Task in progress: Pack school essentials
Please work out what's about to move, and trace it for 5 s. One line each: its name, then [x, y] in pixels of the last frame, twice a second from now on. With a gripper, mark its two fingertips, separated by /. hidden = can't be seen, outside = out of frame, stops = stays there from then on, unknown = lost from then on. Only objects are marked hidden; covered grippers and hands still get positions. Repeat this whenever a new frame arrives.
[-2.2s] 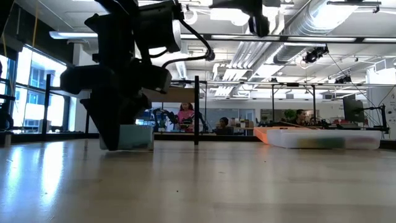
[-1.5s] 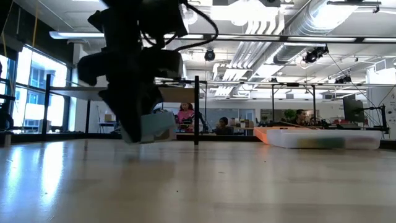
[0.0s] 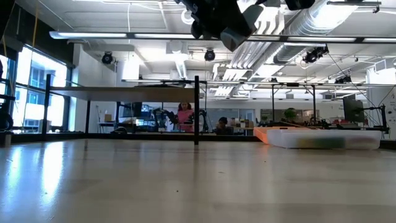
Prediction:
light blue notepad: [242, 28] [243, 25] [245, 22] [251, 27] [274, 30] [295, 42] [309, 60] [300, 93] [296, 116] [300, 123] [303, 126]
robot's left gripper: [241, 42]/[249, 36] [247, 33]/[256, 26] [247, 34]/[255, 27] [245, 36]/[257, 27] [236, 46]/[251, 35] [238, 46]/[252, 29] [232, 45]/[242, 28] [227, 52]/[235, 37] stops
robot's right gripper: outside/[257, 4] outside/[256, 10] [252, 5]/[253, 6] [258, 12]/[259, 13] [283, 22]/[284, 23] [307, 23]/[308, 24] [317, 51]/[318, 51] [299, 84]/[300, 85] [301, 109]/[301, 109] [308, 117]/[309, 118] [305, 115]/[312, 120]

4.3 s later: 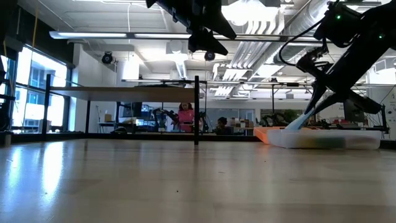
light blue notepad: [299, 122] [301, 123] [305, 129] [306, 132] stops
robot's left gripper: [226, 52]/[234, 39] [226, 52]/[234, 39] [226, 52]/[234, 39] [226, 53]/[234, 39] [219, 61]/[224, 51] [217, 62]/[223, 53] [215, 63]/[223, 54] [215, 63]/[223, 54] [216, 63]/[224, 54] [215, 63]/[224, 54] [206, 71]/[212, 63]
robot's right gripper: [305, 115]/[306, 115] [306, 116]/[311, 119] [308, 111]/[317, 116] [307, 96]/[315, 100] [294, 85]/[299, 87] [293, 106]/[299, 107] [290, 118]/[296, 119] [284, 127]/[290, 129] [280, 125]/[285, 127] [276, 108]/[281, 110] [282, 95]/[286, 99]

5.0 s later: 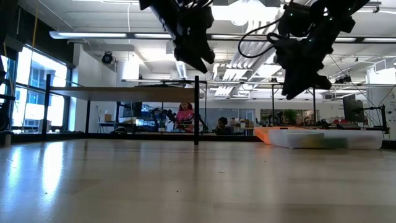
light blue notepad: [306, 134] [306, 134] [306, 134] [306, 134] [306, 134] [297, 135] [294, 136] stops
translucent pencil box with orange lid: [319, 138] [319, 138] [319, 138] [319, 138] [319, 138] [316, 139] [321, 140] [323, 143] [319, 146] stops
robot's left gripper: [206, 71]/[212, 63] [204, 72]/[210, 64] [204, 72]/[212, 63] [207, 70]/[215, 61] [202, 72]/[209, 64] [195, 74]/[199, 63] [192, 77]/[197, 68] [193, 77]/[197, 68] [193, 77]/[196, 68] [179, 88]/[177, 76] [199, 90]/[203, 71]
robot's right gripper: [282, 95]/[286, 99] [320, 105]/[322, 108] [327, 111]/[322, 113] [333, 126]/[327, 127] [330, 138]/[326, 138] [316, 137]/[315, 138] [309, 131]/[308, 133] [310, 135]/[308, 139] [288, 108]/[287, 114] [270, 102]/[271, 105] [302, 72]/[305, 74]

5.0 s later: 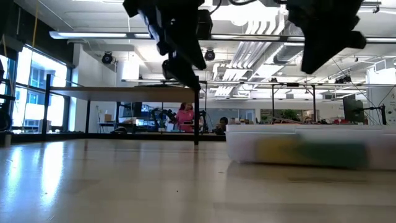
light blue notepad: [291, 138] [291, 138] [291, 138] [291, 138] [283, 138] [273, 138] stops
translucent pencil box with orange lid: [319, 146] [319, 146] [319, 146] [319, 146] [312, 146] [304, 146] stops
robot's left gripper: [199, 90]/[203, 71] [197, 112]/[205, 99] [197, 138]/[206, 130] [200, 140]/[209, 134] [193, 150]/[199, 145] [178, 155]/[178, 151] [163, 130]/[162, 123] [169, 86]/[173, 67] [174, 52]/[179, 24] [184, 40]/[187, 8] [181, 46]/[178, 11]
robot's right gripper: [302, 72]/[305, 74] [347, 96]/[351, 97] [368, 114]/[368, 114] [378, 127]/[378, 127] [347, 141]/[347, 141] [323, 140]/[323, 140] [334, 133]/[334, 133] [321, 102]/[321, 102] [301, 75]/[301, 75] [300, 77]/[300, 77] [302, 84]/[302, 84]

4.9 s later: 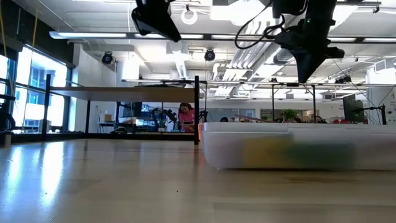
robot's left gripper: [180, 38]/[177, 4] [188, 78]/[198, 48] [180, 113]/[201, 83] [190, 146]/[231, 117] [182, 153]/[218, 136] [171, 157]/[197, 150] [172, 156]/[198, 150] [178, 155]/[207, 146] [179, 155]/[211, 144] [183, 154]/[216, 141] [184, 153]/[217, 141]
robot's right gripper: [302, 83]/[302, 83] [291, 94]/[291, 94] [282, 110]/[282, 110] [275, 110]/[275, 110] [283, 99]/[283, 99] [286, 83]/[288, 85] [293, 108]/[296, 112] [273, 121]/[277, 124] [280, 133]/[284, 137] [277, 123]/[281, 128] [281, 109]/[284, 115]

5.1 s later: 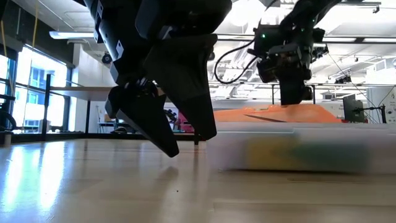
light blue notepad: [275, 138] [278, 137] [283, 134] [288, 133] [293, 131] hidden hidden hidden hidden hidden hidden
translucent pencil box with orange lid: [305, 141] [307, 138] [310, 131] [313, 125] [314, 116] [293, 126] [283, 133] [283, 133] [282, 133] [276, 133] [272, 133]
robot's left gripper: [183, 153]/[217, 141] [184, 152]/[219, 139] [190, 149]/[227, 134] [192, 148]/[231, 131] [194, 146]/[235, 128] [201, 143]/[240, 127] [196, 145]/[237, 127] [174, 130]/[209, 121] [175, 127]/[209, 119] [173, 126]/[207, 117] [175, 103]/[206, 92]
robot's right gripper: [284, 107]/[287, 113] [294, 100]/[298, 106] [294, 87]/[297, 94] [305, 80]/[308, 87] [311, 64]/[314, 73] [321, 55]/[323, 67] [307, 61]/[310, 71] [285, 79]/[289, 89] [284, 105]/[288, 113] [275, 114]/[281, 122] [263, 112]/[272, 120]

